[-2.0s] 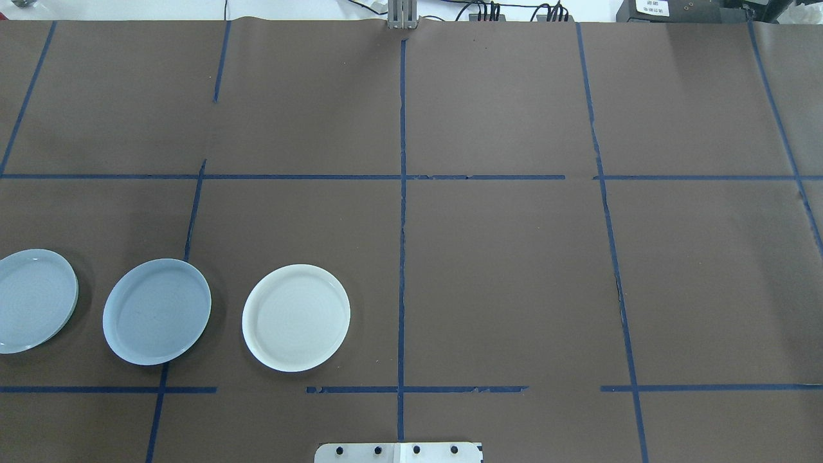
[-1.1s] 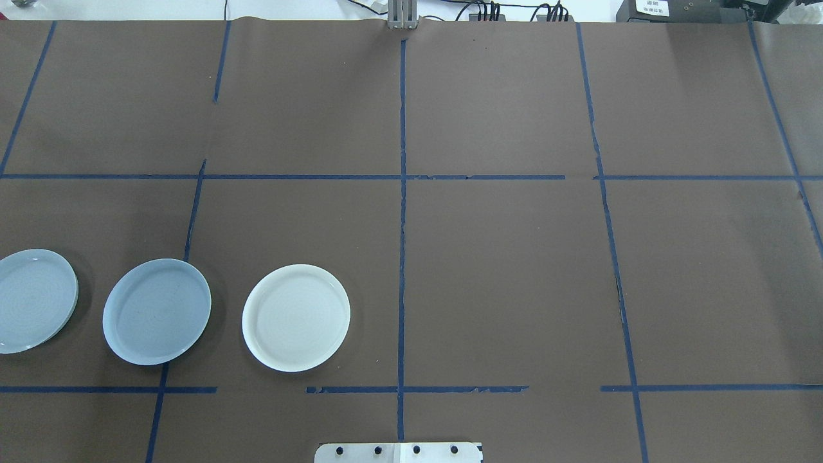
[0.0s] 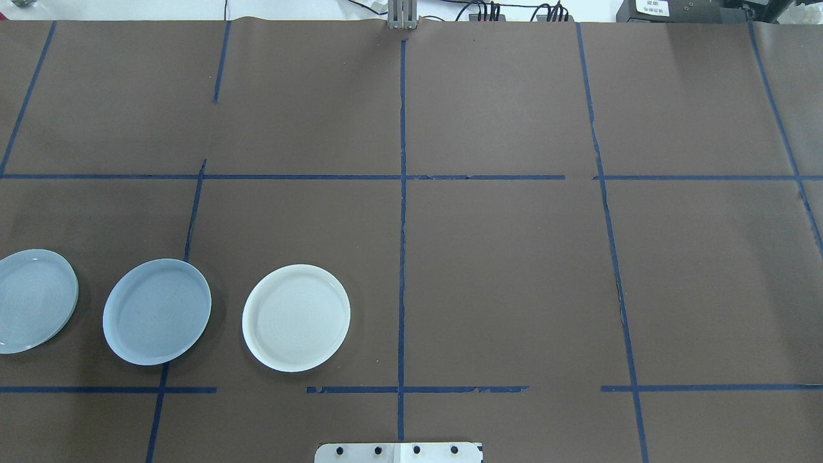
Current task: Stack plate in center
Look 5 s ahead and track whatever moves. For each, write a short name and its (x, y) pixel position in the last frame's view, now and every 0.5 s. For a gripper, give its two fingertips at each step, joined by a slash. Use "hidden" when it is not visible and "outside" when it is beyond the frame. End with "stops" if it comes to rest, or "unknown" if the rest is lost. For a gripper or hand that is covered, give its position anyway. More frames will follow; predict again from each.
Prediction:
light blue plate: (23, 301) (23, 301) (23, 301) (27, 307) (21, 309) (41, 275) (87, 256) (143, 283) (155, 297) (158, 305) (156, 311)
gripper: outside outside outside outside outside outside (43, 264)/(40, 267) (101, 289)/(97, 292) (112, 302)/(108, 304) (116, 304)/(108, 307) (128, 297)/(91, 307)

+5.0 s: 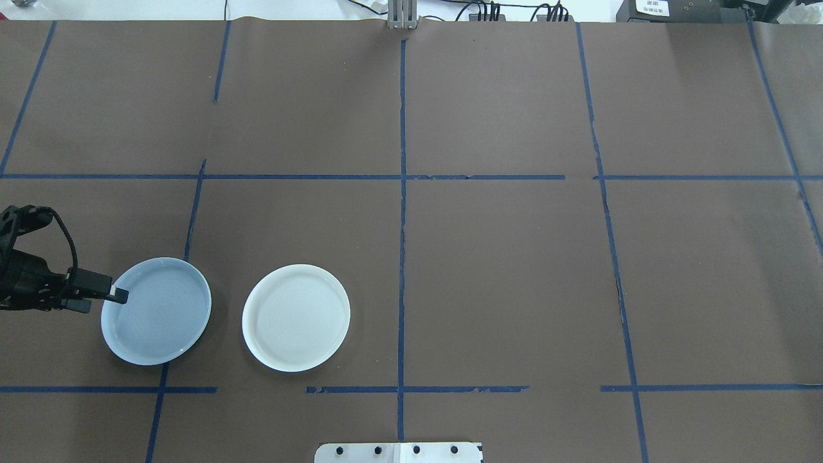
white plate: (296, 318) (296, 318) (296, 318) (296, 318) (298, 318) (303, 326) (303, 334) (252, 323) (172, 327) (140, 325) (136, 311)
gripper: (127, 297)/(90, 307) (180, 283)/(138, 298) (243, 304)/(200, 326) (265, 330)/(228, 347) (260, 343)/(251, 350) (256, 346)/(252, 351) (252, 350)/(249, 355) (198, 335)/(194, 340) (118, 331)/(114, 335) (87, 327)/(83, 331) (82, 315)/(79, 319)

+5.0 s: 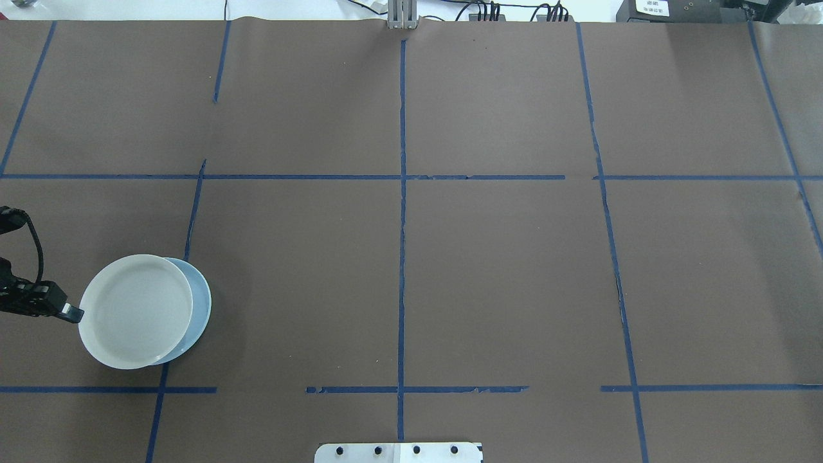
white plate: (136, 311) (141, 298) (146, 301) (153, 309) stops
gripper: (82, 315)/(78, 319) (89, 303)/(86, 307) (92, 302)/(85, 307) (94, 292)/(65, 300) (71, 276)/(36, 280) (22, 259)/(4, 263) outside outside outside outside outside

